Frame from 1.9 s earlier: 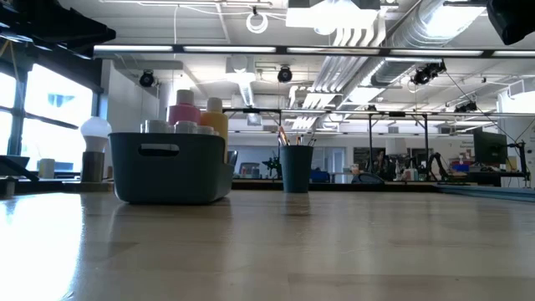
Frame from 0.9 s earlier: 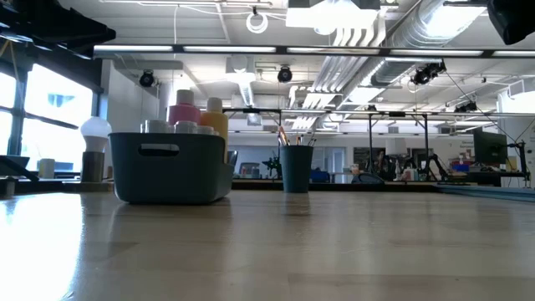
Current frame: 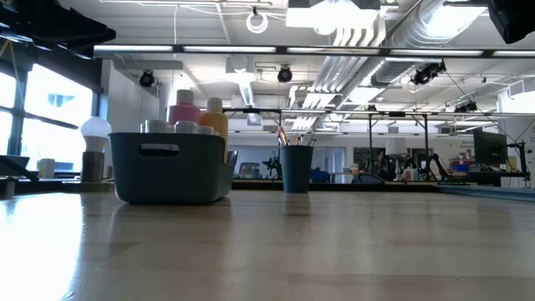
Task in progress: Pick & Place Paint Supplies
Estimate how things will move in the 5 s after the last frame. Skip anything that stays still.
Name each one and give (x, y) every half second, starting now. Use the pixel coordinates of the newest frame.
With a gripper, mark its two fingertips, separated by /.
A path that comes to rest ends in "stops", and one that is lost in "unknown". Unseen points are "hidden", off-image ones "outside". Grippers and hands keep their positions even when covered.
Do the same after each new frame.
dark blue paint bottle: hidden hidden (512, 166) (406, 119) (308, 81) (267, 94) (228, 93) (225, 124) (221, 134) (214, 130) hidden
white-lidded paint jar: (155, 139) (155, 139) (155, 139) (155, 139) (155, 139) (155, 139) (155, 139) (153, 139) (149, 138) (144, 138) (143, 138)
white-lidded paint jar: (186, 140) (186, 140) (186, 140) (186, 140) (186, 140) (186, 140) (186, 140) (182, 140) (178, 139) (173, 139) (172, 139)
robot's right gripper: outside outside (518, 124)/(514, 130) (408, 102)/(408, 113) (326, 44)/(327, 58) (284, 63)/(285, 73) (248, 66)/(251, 75) (243, 96)/(246, 103) (237, 108)/(240, 114) (227, 97)/(231, 107) (248, 87)/(250, 96)

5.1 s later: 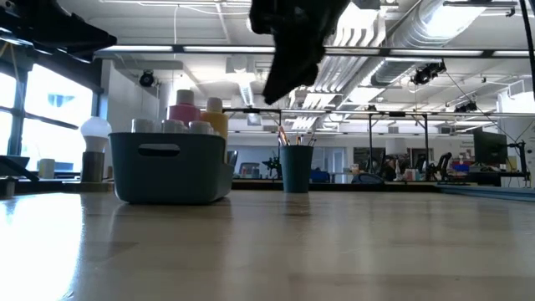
robot's left gripper: (117, 42)/(110, 38) (116, 47)/(109, 43) (128, 84)/(129, 81) (139, 115)/(143, 114) (133, 141)/(138, 145) (127, 143)/(132, 148) (121, 149)/(128, 153) (125, 160)/(131, 164) (135, 153)/(139, 157) (141, 129)/(142, 129) (172, 97)/(172, 97)
robot's right gripper: (268, 93)/(269, 100) (305, 126)/(305, 126) (307, 99)/(307, 99) (312, 76)/(312, 76) (313, 76)/(313, 76) (314, 74)/(314, 75) (314, 74)/(314, 74) (314, 74)/(314, 74) (318, 80)/(318, 80) stops

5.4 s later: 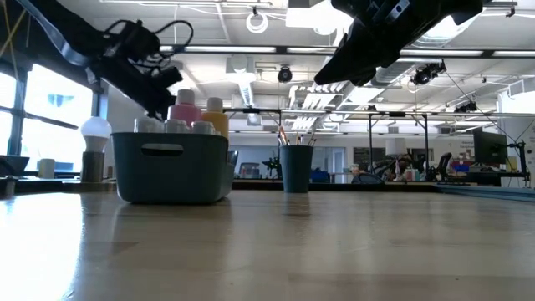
robot's left gripper: (188, 127)/(188, 127) (197, 164)/(197, 164) (200, 175)/(200, 175) (194, 179)/(194, 179) (194, 182)/(194, 182) (192, 184)/(192, 184) (195, 180)/(195, 180) (201, 161)/(201, 161) (206, 164)/(206, 164) (208, 183)/(208, 183) (213, 192)/(213, 192)
robot's right gripper: (317, 80)/(317, 80) (320, 83)/(320, 83) (321, 85)/(321, 85) (324, 89)/(324, 89) stops

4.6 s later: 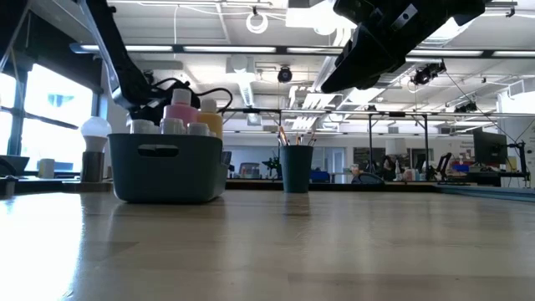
teal plastic basket: (169, 168) (164, 167) (159, 166) (154, 166) (142, 164) (128, 161) (113, 157) (100, 152) (94, 148) stops
pink paint bottle: (180, 145) (177, 143) (174, 141) (171, 139) (163, 135) (154, 129) (144, 124) (128, 117) (117, 112) stops
tall yellow paint bottle: (208, 150) (207, 148) (205, 146) (204, 145) (200, 142) (196, 138) (191, 133) (185, 128) (181, 125) stops
white-lidded paint jar: (142, 139) (136, 136) (129, 133) (123, 130) (110, 124) (87, 115) (57, 102) (48, 85) (51, 74) stops
white-lidded paint jar: (171, 137) (167, 135) (162, 132) (158, 130) (148, 124) (132, 114) (110, 101) (76, 85) (51, 74) stops
white-lidded paint jar: (197, 141) (195, 139) (192, 136) (190, 134) (184, 130) (175, 121) (162, 110) (142, 96) (126, 87) stops
robot's left gripper: (208, 185)/(208, 185) (213, 193)/(213, 193) (213, 198)/(213, 198) (212, 198)/(212, 198) (209, 201)/(209, 201) (209, 205)/(209, 205) (215, 205)/(215, 205) (216, 206)/(216, 206) (239, 186)/(239, 186) (265, 107)/(265, 107) (233, 84)/(233, 84)

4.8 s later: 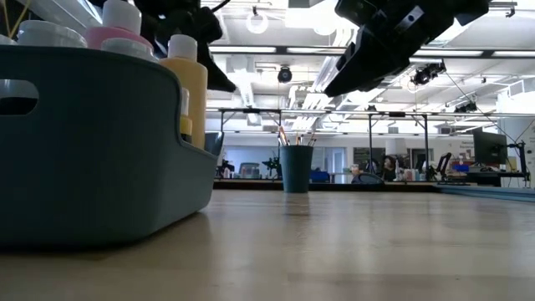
robot's left gripper: (236, 90)/(236, 90) (222, 83)/(222, 83) (178, 63)/(178, 63) (131, 26)/(131, 26) (123, 32)/(123, 32) (119, 30)/(119, 30) (92, 20)/(92, 20) (56, 12)/(56, 12) outside (24, 9)/(24, 9) (26, 13)/(26, 12)
robot's right gripper: (328, 93)/(327, 93) (317, 80)/(316, 80) (308, 77)/(308, 77) (311, 67)/(311, 67) outside (274, 6)/(274, 6) (267, 3)/(267, 3) outside (192, 2)/(192, 2) (182, 44)/(182, 44) (172, 69)/(172, 69)

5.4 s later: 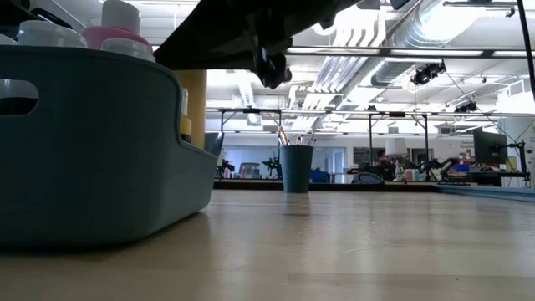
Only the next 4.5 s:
pink paint bottle: (117, 112) (107, 112) (98, 113) stops
robot's left gripper: (26, 14)/(26, 14) (26, 15)/(26, 15) (26, 16)/(26, 16) (26, 19)/(26, 19) (22, 20)/(22, 20) (22, 20)/(22, 20) (22, 20)/(22, 20) (22, 23)/(22, 23) (23, 27)/(23, 27) (23, 29)/(23, 29)
robot's right gripper: (163, 60)/(163, 60) (148, 61)/(148, 61) (135, 59)/(135, 59) (135, 60)/(135, 60) (149, 77)/(149, 77) (180, 79)/(180, 79) (190, 95)/(190, 95) (204, 64)/(204, 64) (216, 116)/(216, 116) (200, 117)/(200, 117)

